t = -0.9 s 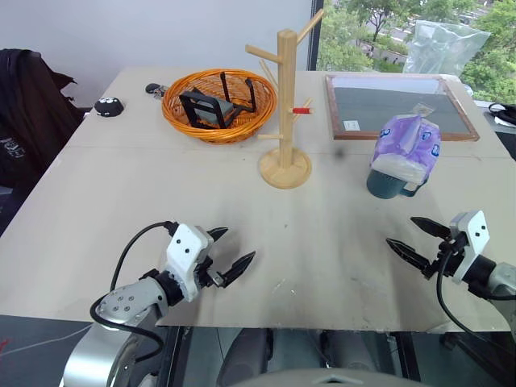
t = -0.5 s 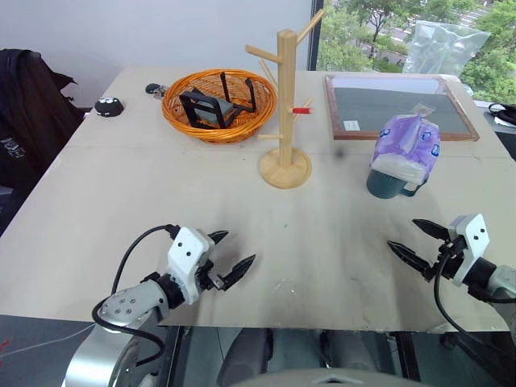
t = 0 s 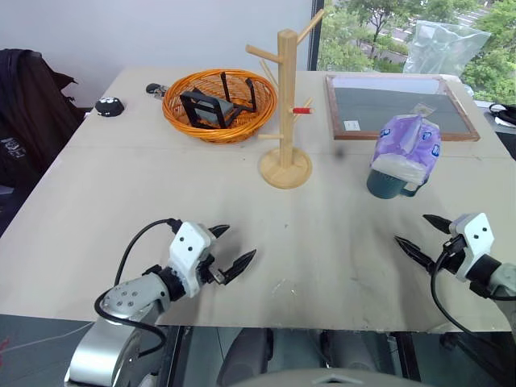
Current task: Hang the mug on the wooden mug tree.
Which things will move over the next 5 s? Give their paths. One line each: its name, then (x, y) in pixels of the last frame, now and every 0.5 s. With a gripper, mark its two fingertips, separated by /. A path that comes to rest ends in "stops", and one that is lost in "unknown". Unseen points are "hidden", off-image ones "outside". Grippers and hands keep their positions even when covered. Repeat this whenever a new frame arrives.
teal mug with yellow interior: (397, 173) (397, 173) (397, 173) (397, 173) (397, 173) (397, 173) (397, 173) (397, 173) (397, 173) (395, 172) (363, 155)
purple tissue pack: (406, 148) (406, 148) (403, 148) (404, 145) (439, 139) (495, 202) (497, 245) stops
left gripper: (230, 226)/(256, 249) (263, 197)/(287, 230) (272, 187)/(296, 223) (276, 185)/(300, 222) (301, 169)/(325, 207) (349, 179)/(362, 225) (342, 180)/(356, 223) (322, 164)/(347, 199) (327, 163)/(352, 198) (326, 162)/(351, 196) (284, 161)/(312, 190)
right gripper: (422, 215)/(394, 236) (424, 154)/(390, 186) (406, 152)/(384, 173) (404, 159)/(386, 167) (439, 155)/(421, 160) (501, 211)/(482, 213) (501, 221)/(475, 217) (446, 178)/(413, 184) (432, 176)/(413, 182) (423, 173)/(413, 178) (387, 138)/(381, 144)

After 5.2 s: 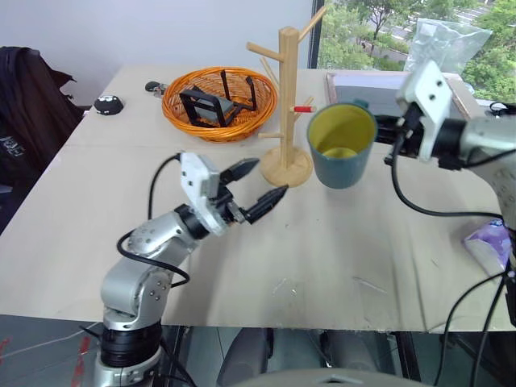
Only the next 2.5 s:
teal mug with yellow interior: (342, 144) (304, 134) (294, 138) (291, 142) stops
left gripper: (260, 160)/(289, 185) (242, 152)/(272, 177) (218, 150)/(252, 173) (215, 164)/(249, 185) (227, 202)/(258, 223) (232, 229)/(260, 249)
right gripper: (363, 115)/(360, 124) (318, 107)/(317, 116) (309, 105)/(303, 119) (326, 122)/(312, 145) (367, 179)/(351, 205) (393, 220)/(373, 245)

